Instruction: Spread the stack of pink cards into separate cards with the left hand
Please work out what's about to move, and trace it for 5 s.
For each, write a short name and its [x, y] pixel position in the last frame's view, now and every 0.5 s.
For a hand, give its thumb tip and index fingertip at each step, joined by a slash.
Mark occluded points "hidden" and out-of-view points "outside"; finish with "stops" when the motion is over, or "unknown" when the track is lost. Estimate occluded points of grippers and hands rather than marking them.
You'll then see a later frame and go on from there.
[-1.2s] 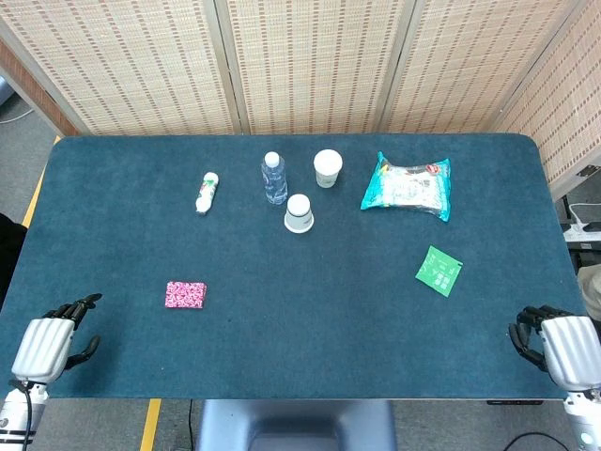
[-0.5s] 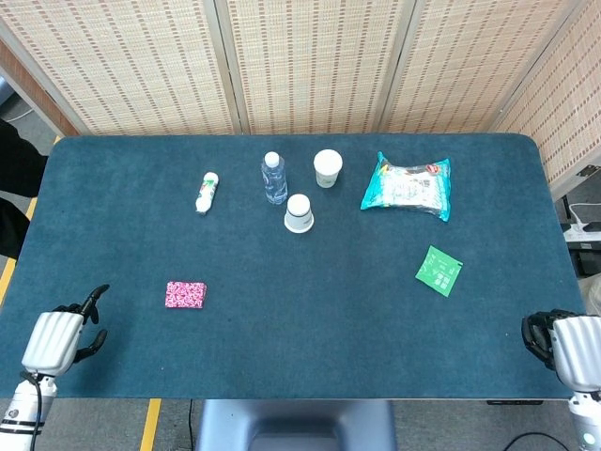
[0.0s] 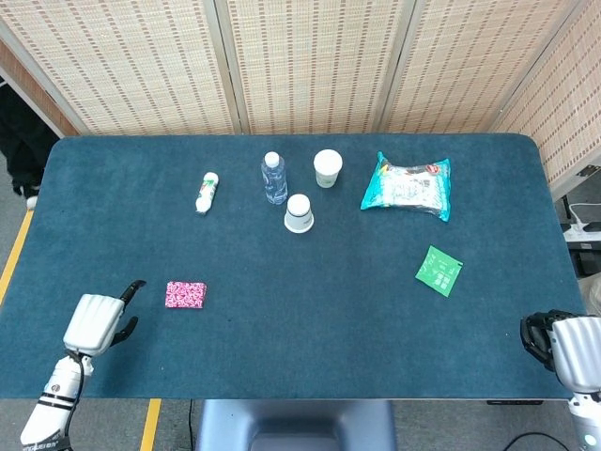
pink patterned card: [186, 295] [186, 295] [186, 295] [186, 295] [186, 296] [185, 296] [171, 297] [146, 299] [134, 299] stops
left hand: [135, 319]/[145, 282] [161, 314]/[168, 278] [178, 314]/[181, 278] [184, 311]/[185, 279] [185, 309]/[186, 280] [185, 310]/[186, 280] [171, 312]/[173, 281] [146, 313]/[147, 283] [135, 314]/[135, 279] [145, 315]/[147, 273] [170, 315]/[175, 275]
right hand: [523, 320]/[530, 322] [519, 323]/[526, 324] [517, 324]/[524, 324] [516, 324]/[523, 324] [515, 324]/[522, 324] stops

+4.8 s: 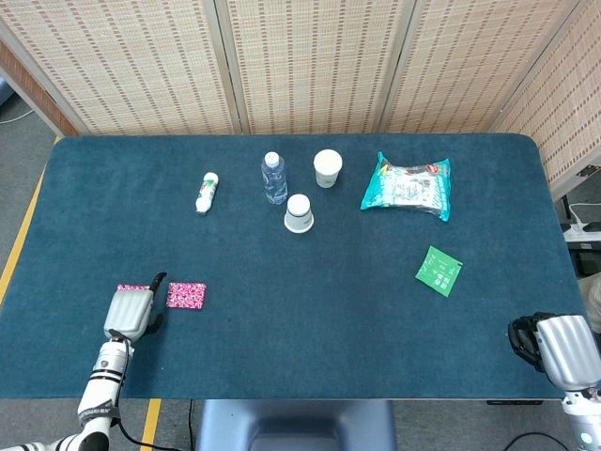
pink patterned card: [186, 295] [186, 295] [186, 295] [186, 295] [186, 295] [186, 297] [181, 301] [169, 306] [135, 325] [129, 334] [131, 337]
left hand: [161, 316]/[165, 273] [184, 315]/[189, 276] [190, 313]/[193, 279] [189, 310]/[192, 280] [188, 310]/[190, 281] [187, 312]/[190, 282] [182, 315]/[185, 286] [170, 321]/[173, 290] [136, 340]/[139, 309] [131, 349]/[132, 319] [134, 353]/[134, 321]

